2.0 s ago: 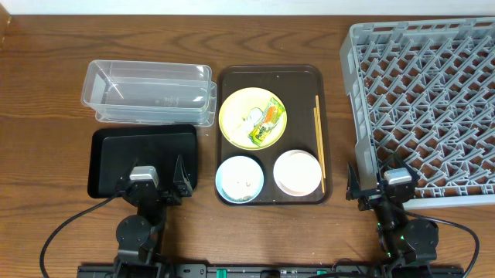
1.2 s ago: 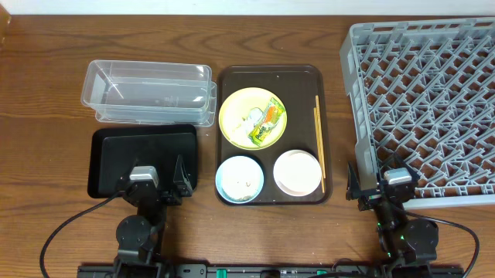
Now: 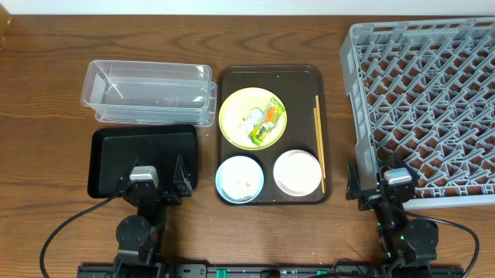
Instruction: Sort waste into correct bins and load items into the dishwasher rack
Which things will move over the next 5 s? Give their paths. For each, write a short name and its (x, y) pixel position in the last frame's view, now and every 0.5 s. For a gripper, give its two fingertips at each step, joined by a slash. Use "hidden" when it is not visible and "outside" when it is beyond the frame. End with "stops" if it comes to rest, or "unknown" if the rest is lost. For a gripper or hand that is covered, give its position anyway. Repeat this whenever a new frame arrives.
white cup: (298, 171) (298, 171) (298, 171) (298, 171) (298, 171) (298, 171) (298, 171) (290, 161) (261, 124) (263, 133) (267, 130)
robot's left gripper: (138, 160)/(179, 157) (139, 159)/(180, 157) (162, 152)/(201, 162) (174, 134)/(212, 140) (193, 128)/(227, 126) (256, 146)/(283, 156) (278, 163)/(295, 169) (283, 158)/(284, 159) (242, 121)/(243, 121) (250, 132)/(251, 132) (250, 133)/(250, 133)
robot's right gripper: (349, 163)/(392, 154) (349, 163)/(392, 154) (335, 169)/(371, 154) (337, 150)/(373, 139) (317, 134)/(342, 129) (335, 130)/(359, 133) (338, 137)/(365, 144) (339, 137)/(366, 144) (309, 129)/(327, 104) (274, 151)/(277, 116) (269, 150)/(269, 119)

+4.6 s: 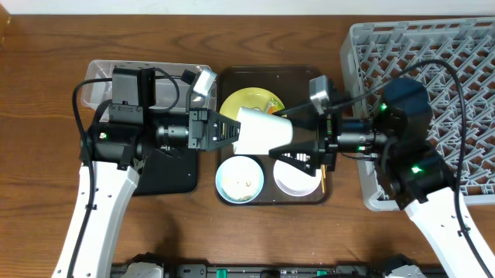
white cup: (262, 132) (268, 129) (273, 126) (278, 124) (384, 148) (406, 152) (398, 155) (388, 160) stops
robot's left gripper: (250, 132)/(250, 132) (250, 133)/(250, 133) (250, 131)/(250, 131) (249, 131)/(252, 132) (248, 130)/(252, 131) (248, 129)/(252, 131) (248, 129)/(252, 131) (246, 129)/(252, 130) (231, 145)/(251, 145) (241, 165)/(259, 166) (250, 171)/(265, 171)
robot's right gripper: (270, 151)/(272, 119) (268, 152)/(269, 117) (267, 151)/(267, 119) (284, 136)/(288, 115) (385, 153)/(405, 164) (408, 158)/(431, 171) (393, 152)/(414, 164) (379, 146)/(408, 165) (362, 127)/(390, 137) (348, 130)/(371, 128) (347, 130)/(369, 128)

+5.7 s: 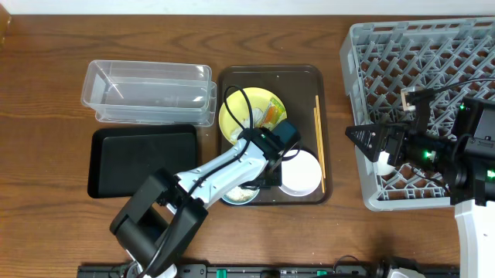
light blue bowl: (237, 181) (207, 165) (177, 149) (173, 146) (170, 140) (171, 138) (170, 141) (192, 152) (220, 165) (237, 173) (237, 173)
rice leftovers: (238, 184) (207, 168) (176, 153) (164, 161) (159, 166) stops
robot's left gripper: (259, 183)/(260, 183) (242, 154)/(243, 154) (195, 138)/(196, 138) (179, 142)/(179, 142) (172, 132)/(172, 132) (172, 134)/(172, 133) (171, 135)/(171, 135) (193, 151)/(193, 150) (251, 174)/(252, 174) (242, 174)/(262, 178) (248, 123)/(269, 131)

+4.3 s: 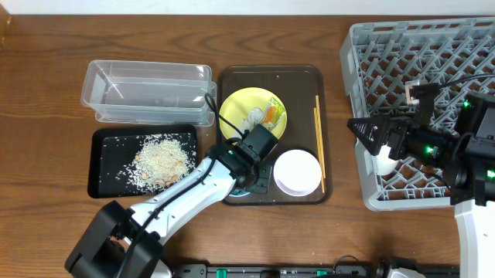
crumpled white napkin: (247, 125) hidden hidden (246, 125) (245, 124) hidden hidden (179, 98) stops
green and orange snack wrapper: (267, 122) (267, 122) (267, 122) (266, 122) (265, 124) (265, 124) (265, 124) (265, 124) (232, 96) (200, 68) (196, 96)
robot's left gripper: (251, 179)/(260, 181) (240, 130)/(263, 135) (246, 121)/(266, 128) (237, 118)/(252, 123) (244, 117)/(244, 118) (192, 82)/(199, 82) (203, 92)/(226, 95) (247, 123)/(266, 130) (256, 133)/(257, 133) (192, 89)/(193, 89) (169, 100)/(189, 96)

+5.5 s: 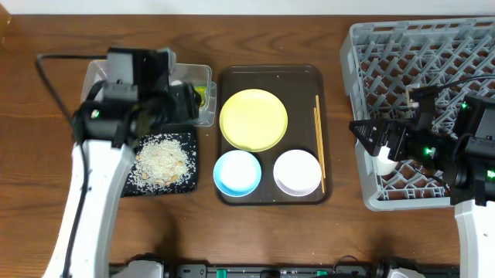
robot's left gripper: (174, 103)/(199, 100) (149, 124)/(188, 128) (144, 130)/(187, 136) (145, 140)/(188, 145) (122, 128)/(169, 131) (135, 154)/(176, 156) (146, 155)/(184, 157) stops
robot's right gripper: (351, 124)/(377, 124) (352, 125)/(380, 125) (352, 125)/(380, 125) (352, 125)/(381, 125) (352, 125)/(381, 125) (352, 124)/(381, 125) (352, 125)/(381, 125) (352, 125)/(381, 125) (352, 125)/(381, 125) (335, 125)/(360, 122) (310, 156)/(327, 155)

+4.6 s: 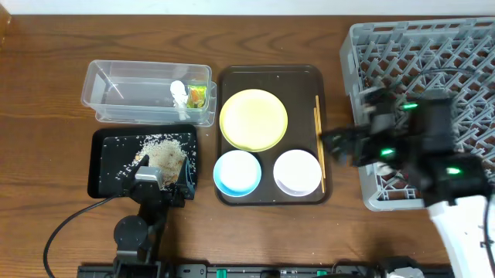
pale pink bowl: (297, 173) (297, 172) (296, 171) (356, 131) (432, 83) (415, 91) (395, 99) (385, 101) (381, 102) stops
robot's right gripper: (316, 139)/(342, 135) (312, 159)/(328, 158) (318, 170)/(318, 170) (368, 127)/(368, 127) (450, 104)/(450, 104) (434, 96)/(434, 96) (393, 109)/(407, 108) (324, 123)/(344, 120) (301, 143)/(311, 142) (306, 146)/(317, 144) (308, 145)/(319, 144)

